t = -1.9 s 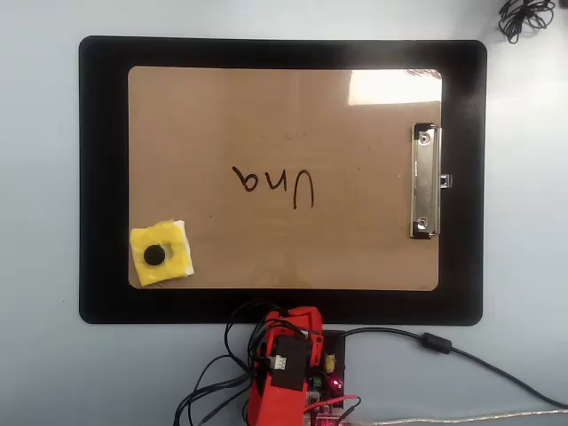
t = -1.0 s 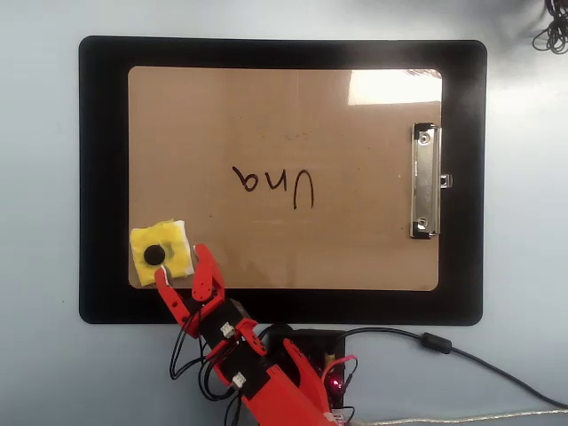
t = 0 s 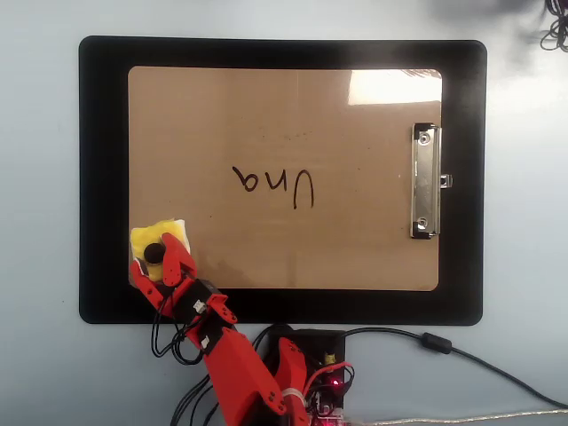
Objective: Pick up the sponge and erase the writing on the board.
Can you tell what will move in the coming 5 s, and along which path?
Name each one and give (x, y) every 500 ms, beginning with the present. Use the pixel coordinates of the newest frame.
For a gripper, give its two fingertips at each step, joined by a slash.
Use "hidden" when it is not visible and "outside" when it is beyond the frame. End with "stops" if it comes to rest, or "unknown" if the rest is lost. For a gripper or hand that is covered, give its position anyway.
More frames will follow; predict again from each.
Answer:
yellow sponge with black knob: (162, 252) (162, 253) (239, 247) (302, 239) (309, 229) (307, 222) (302, 181) (292, 188) (285, 227) (280, 209) (267, 222)
red robot gripper: (136, 259)/(163, 234) (141, 255)/(161, 234) (227, 236)/(248, 233) (293, 221)/(317, 226) (302, 212)/(323, 216) (301, 204)/(320, 207) (298, 156)/(313, 158) (287, 162)/(302, 164) (280, 203)/(296, 204) (273, 185)/(288, 186) (260, 198)/(275, 198)

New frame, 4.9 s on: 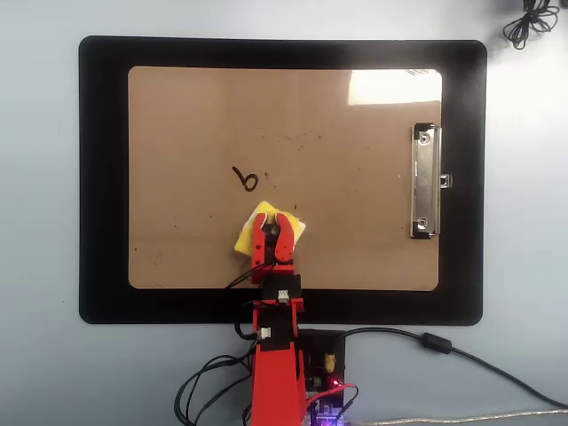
yellow sponge with black knob: (270, 237) (256, 162) (240, 162) (241, 206) (235, 199) (262, 172) (288, 186) (293, 189) (269, 191) (239, 220) (190, 240)
red robot gripper: (264, 213)/(278, 213) (246, 138)/(262, 138) (229, 138)/(245, 136) (229, 183)/(244, 180) (221, 176)/(237, 173) (254, 147)/(269, 147) (284, 161)/(299, 163) (288, 164)/(304, 166) (261, 166)/(277, 166) (226, 198)/(243, 194) (169, 222)/(185, 214)

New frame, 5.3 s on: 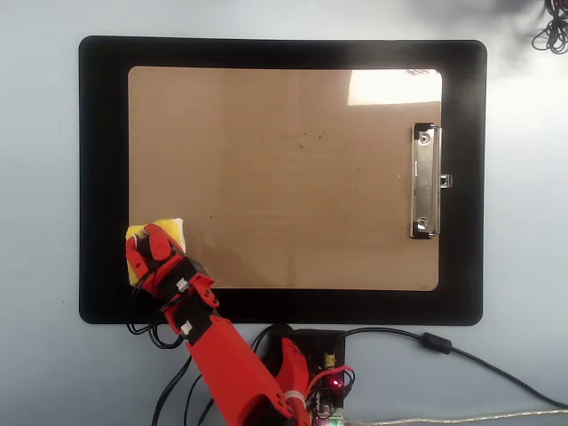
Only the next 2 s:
red robot gripper: (132, 236)/(147, 225) (124, 239)/(151, 221) (167, 253)/(195, 238) (264, 280)/(279, 281) (265, 299)/(280, 301)

